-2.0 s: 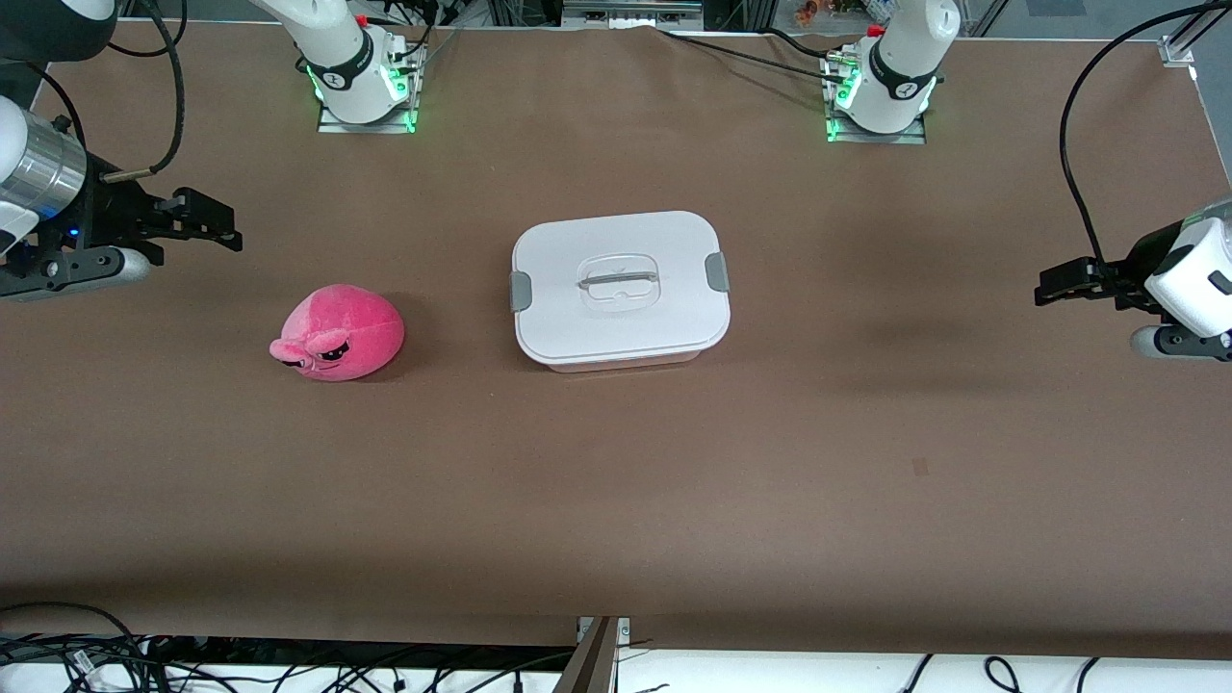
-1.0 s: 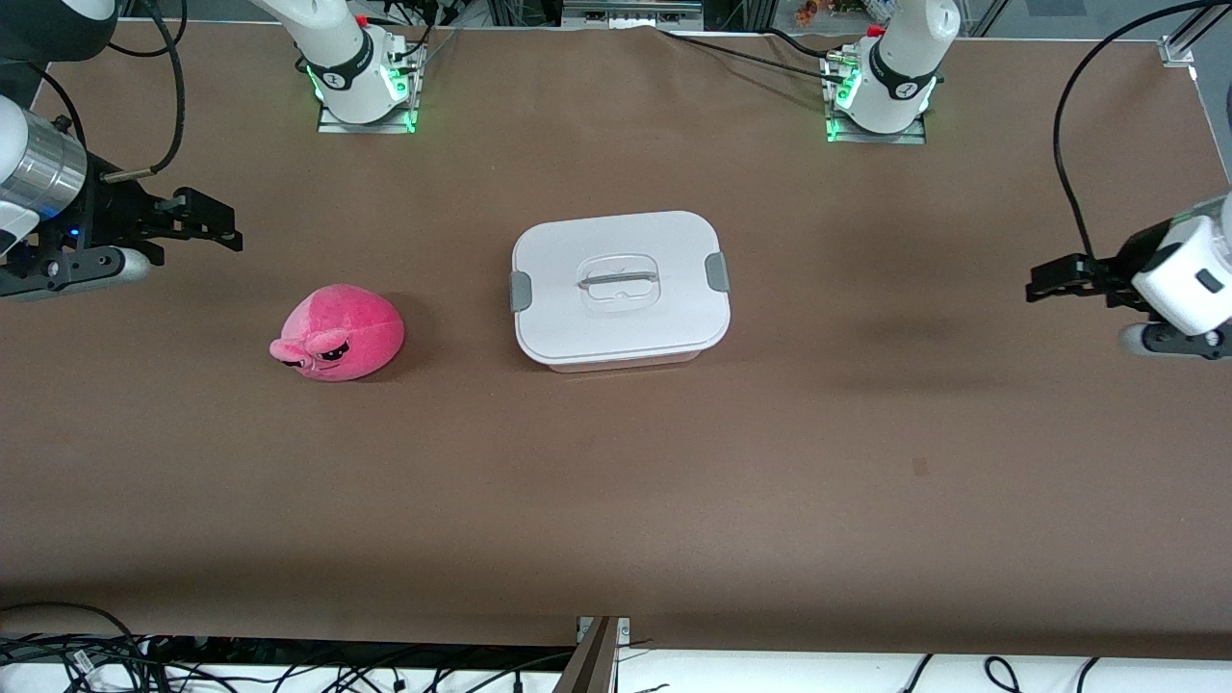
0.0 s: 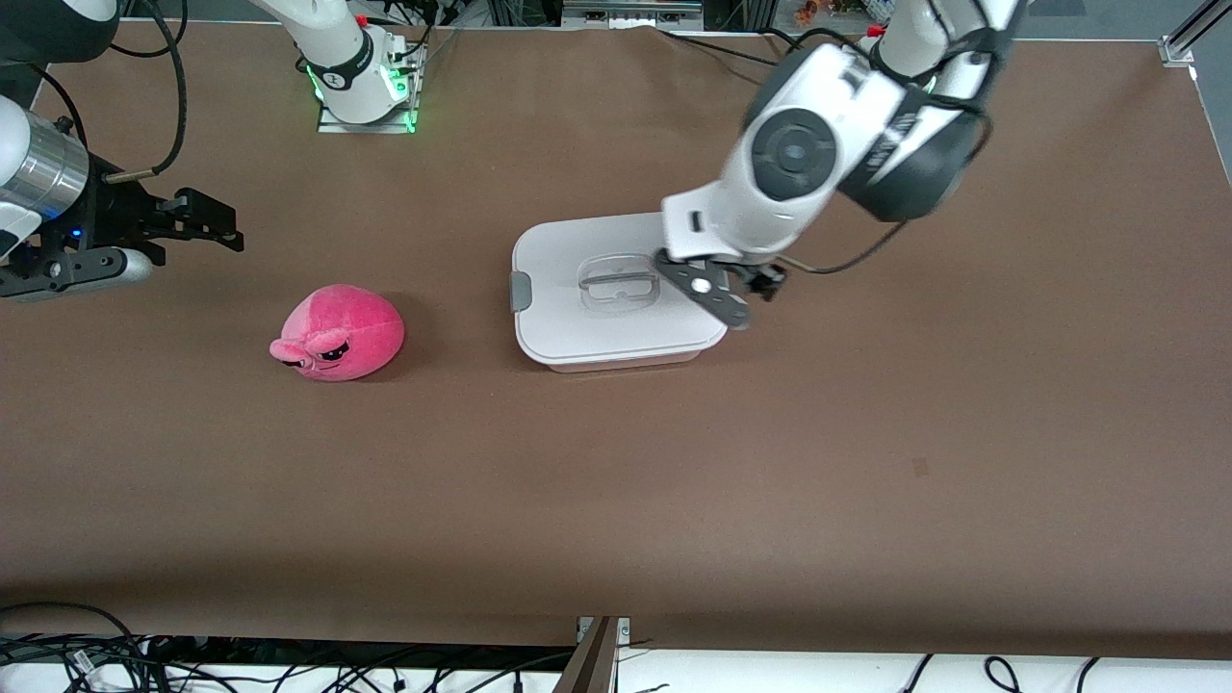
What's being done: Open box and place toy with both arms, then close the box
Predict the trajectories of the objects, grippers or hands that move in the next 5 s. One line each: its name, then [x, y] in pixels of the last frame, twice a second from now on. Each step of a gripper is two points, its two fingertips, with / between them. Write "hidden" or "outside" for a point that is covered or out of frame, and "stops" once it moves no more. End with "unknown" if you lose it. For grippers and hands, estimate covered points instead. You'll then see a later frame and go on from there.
white box lid with grey clips: [620, 285] [620, 285] [620, 285] [620, 285] [620, 286] [678, 292] [751, 299] [843, 311] [1008, 341] [1041, 343] [1034, 345]
robot's left gripper: [693, 249]/[745, 288] [640, 248]/[666, 301] [612, 260]/[627, 310] [616, 269]/[627, 308] [621, 279]/[622, 282] [622, 267]/[623, 271] [684, 259]/[686, 263] [845, 295]/[848, 299] [1022, 334]/[1025, 338] [1055, 337]/[1058, 341] [1048, 337]/[1051, 342]
robot's right gripper: [167, 258]/[239, 245] [171, 261]/[242, 248] [174, 263]/[245, 251] [193, 277]/[260, 266] [222, 302]/[285, 293] [261, 322]/[317, 316] [282, 328]/[336, 323] [293, 332]/[341, 327] [314, 333]/[327, 332] [318, 335]/[323, 335] [324, 326]/[329, 325]

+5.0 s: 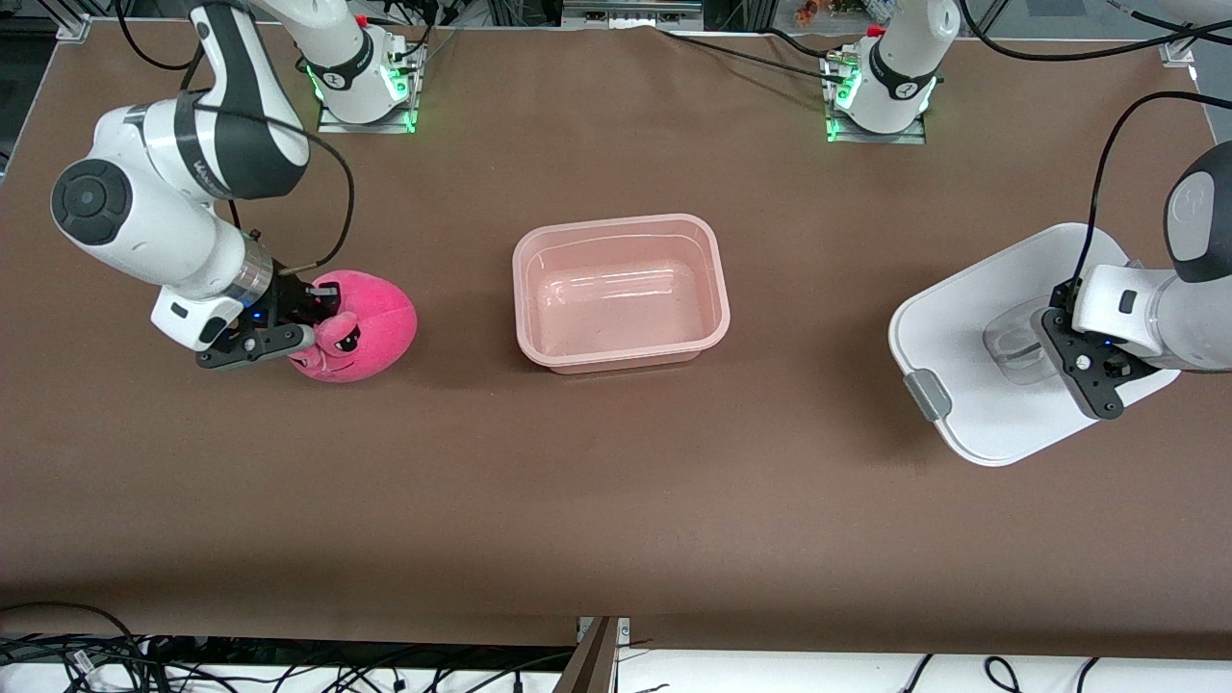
pink plush toy: [354, 327] [411, 304] [442, 291] [486, 299] [534, 294] [549, 287] [555, 288] [567, 297] [577, 307] stops
robot's right gripper: [323, 326]/[329, 325] [389, 302]/[394, 300] [430, 283]/[434, 279] [484, 284]/[485, 279] [541, 272]/[540, 267] [554, 263]/[554, 258] [567, 275]/[566, 270] [581, 286]/[581, 281] [584, 297]/[584, 293] [589, 300]/[589, 296] [594, 305]/[593, 300]

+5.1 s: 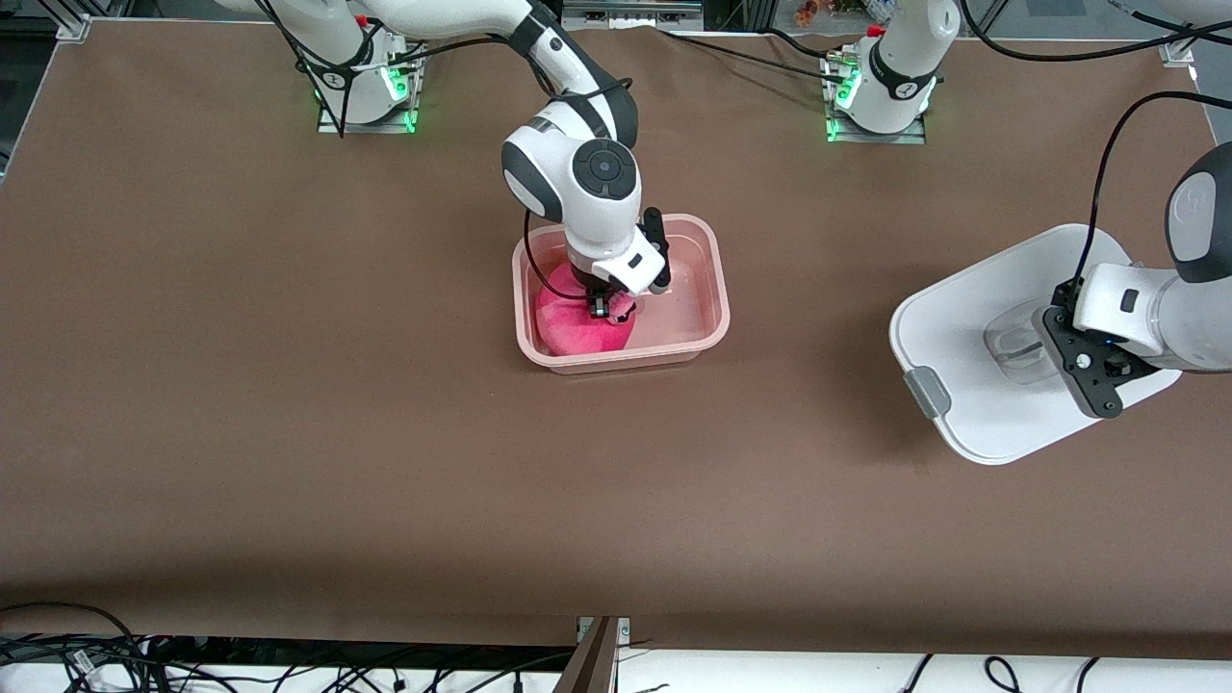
white box lid with grey clips: [1034, 345] [1034, 345] [1035, 345] [1036, 345] [1017, 349] [998, 353] [979, 358] [955, 355] [928, 350] [875, 338] [794, 319]
pink plush toy: [585, 308] [588, 308] [598, 307] [608, 306] [617, 305] [627, 305] [636, 304] stops
robot's left gripper: [1049, 337]/[1052, 341] [1049, 337]/[1052, 341] [1051, 337]/[1053, 342] [1051, 337]/[1053, 342] [1030, 337]/[1032, 342] [991, 340]/[992, 345] [989, 355]/[990, 360] [970, 352]/[971, 357] [942, 347]/[942, 352] [887, 336]/[887, 341] [797, 313]/[797, 318]
robot's right gripper: [594, 305]/[593, 300] [598, 319]/[596, 289] [617, 324]/[619, 277] [624, 322]/[628, 276] [632, 325]/[636, 278] [634, 324]/[638, 276] [630, 325]/[636, 277] [621, 329]/[629, 279] [599, 330]/[610, 278] [576, 332]/[591, 280] [543, 329]/[563, 274]

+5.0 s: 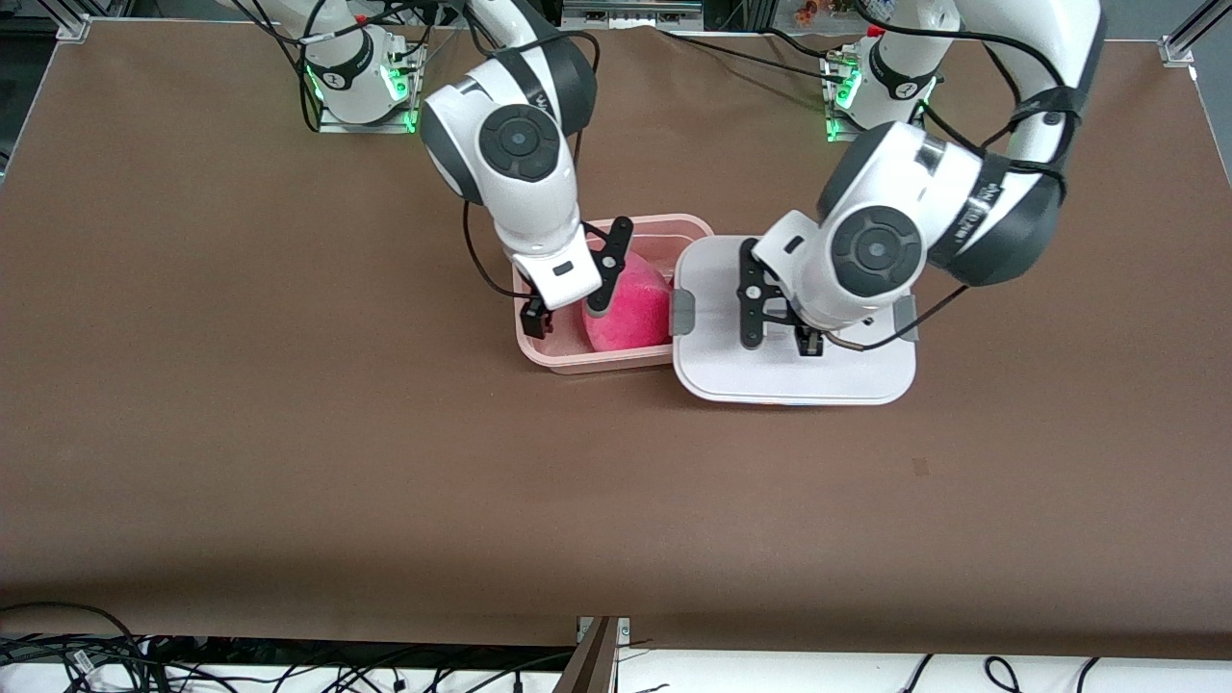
white box lid with grey clips: [795, 320] [737, 307] [680, 294] [627, 278] [624, 285] stops
robot's left gripper: [799, 314]/[799, 319] [742, 300]/[743, 304] [684, 286]/[685, 290] [629, 266]/[630, 270] [623, 279]/[624, 283] [621, 280]/[622, 284] [620, 279]/[621, 283] [621, 282]/[621, 286] [620, 284]/[625, 307] [673, 307]/[696, 364] [826, 391]/[871, 442]
robot's right gripper: [544, 329]/[564, 274] [470, 341]/[496, 283] [372, 356]/[409, 298] [249, 370]/[301, 318] [185, 353]/[245, 310] [163, 308]/[231, 279] [197, 259]/[268, 240] [188, 261]/[261, 242] [178, 271]/[253, 254] [171, 282]/[247, 265] [172, 284]/[248, 267]

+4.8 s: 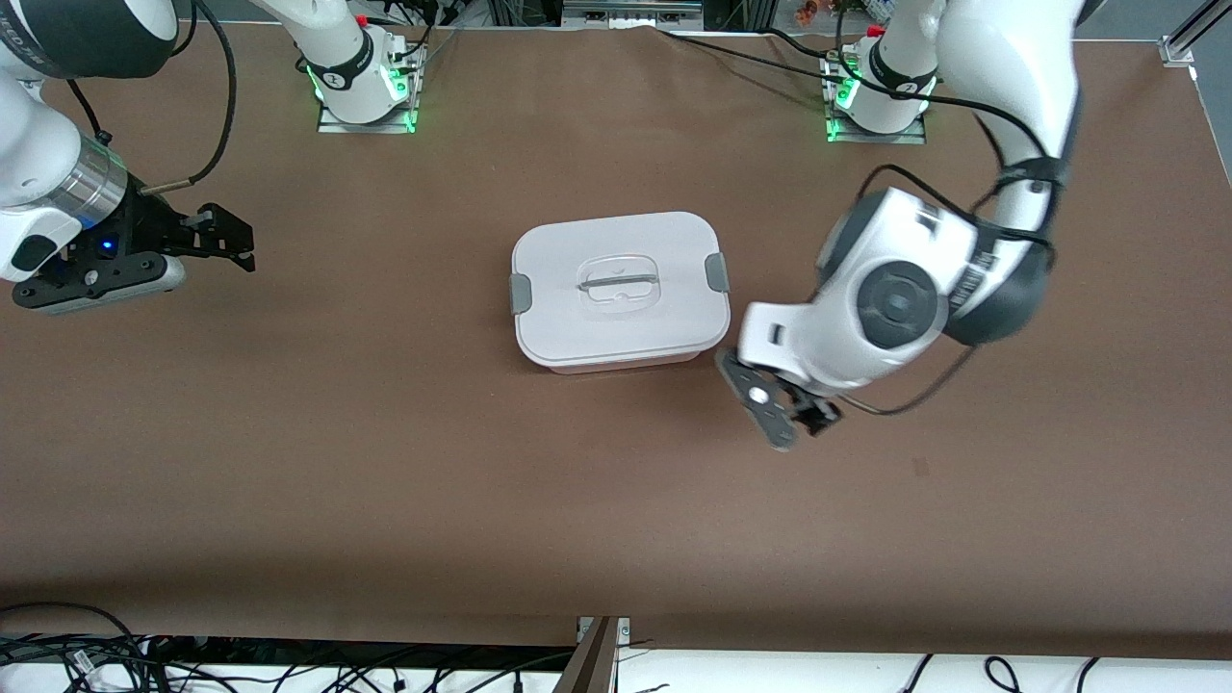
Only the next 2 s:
robot's left gripper: [757, 360]/[793, 415] [898, 417]/[952, 463] [988, 400]/[1062, 431] [1014, 271]/[1094, 272] [1008, 258]/[1082, 256]

